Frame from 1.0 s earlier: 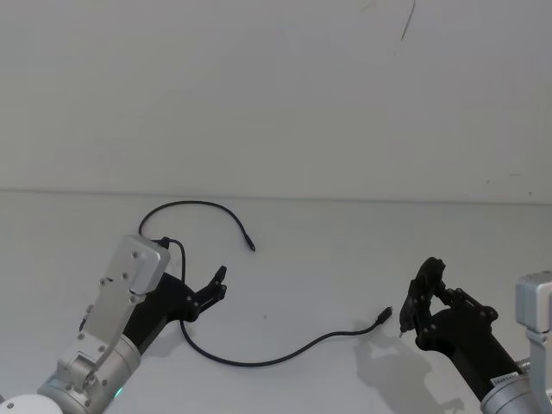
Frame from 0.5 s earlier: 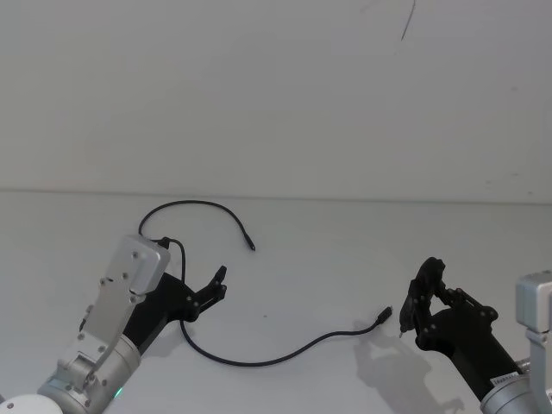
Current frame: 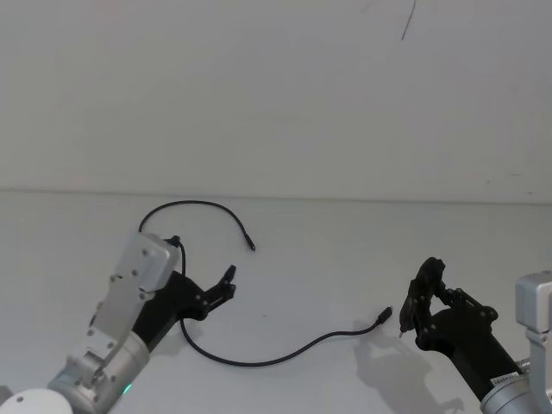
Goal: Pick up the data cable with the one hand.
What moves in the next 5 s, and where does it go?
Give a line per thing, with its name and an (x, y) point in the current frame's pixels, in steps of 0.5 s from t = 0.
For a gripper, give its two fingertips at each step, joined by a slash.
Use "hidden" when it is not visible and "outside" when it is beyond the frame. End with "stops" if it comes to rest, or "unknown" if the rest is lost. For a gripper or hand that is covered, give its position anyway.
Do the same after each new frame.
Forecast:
black data cable: (182, 296) (182, 296) (182, 296) (182, 296) (182, 296) (182, 296) (182, 296) (182, 296) (181, 295) (179, 293) (171, 288)
robot's left gripper: (179, 237)/(232, 268) (234, 239)/(282, 275) (295, 256)/(336, 301) (328, 293)/(359, 345) (322, 310)/(351, 362) (321, 321)/(350, 371) (315, 313)/(345, 360) (313, 316)/(341, 356) (321, 327)/(335, 347) (325, 336)/(327, 339) (321, 316)/(323, 319)

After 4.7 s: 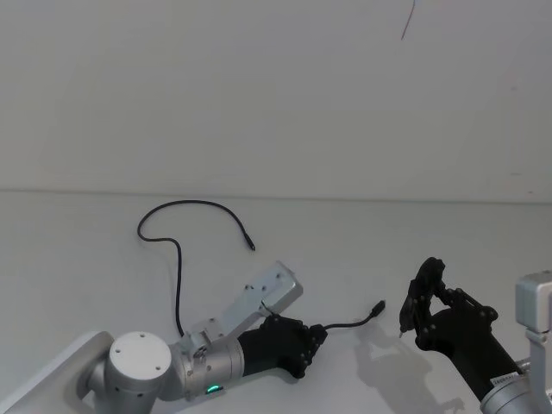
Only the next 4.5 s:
black data cable: (179, 292) (167, 285) (155, 278) (145, 275) (138, 278) stops
black electric screwdriver: (419, 292) (419, 292) (419, 292) (419, 288) (420, 278) (414, 256) (399, 254) (384, 258) (378, 259) (374, 260)
robot's left gripper: (324, 332)/(326, 335) (316, 307)/(318, 311) (293, 308)/(295, 311) (269, 324)/(270, 327) (261, 332)/(263, 336) (259, 335)/(261, 339) stops
robot's right gripper: (416, 286)/(432, 282) (416, 286)/(432, 282) (416, 286)/(432, 282) (416, 286)/(432, 282) (416, 273)/(433, 269) (412, 245)/(428, 243) (398, 244)/(414, 243) (379, 251)/(394, 249) (373, 250)/(388, 249) (371, 252)/(386, 249)

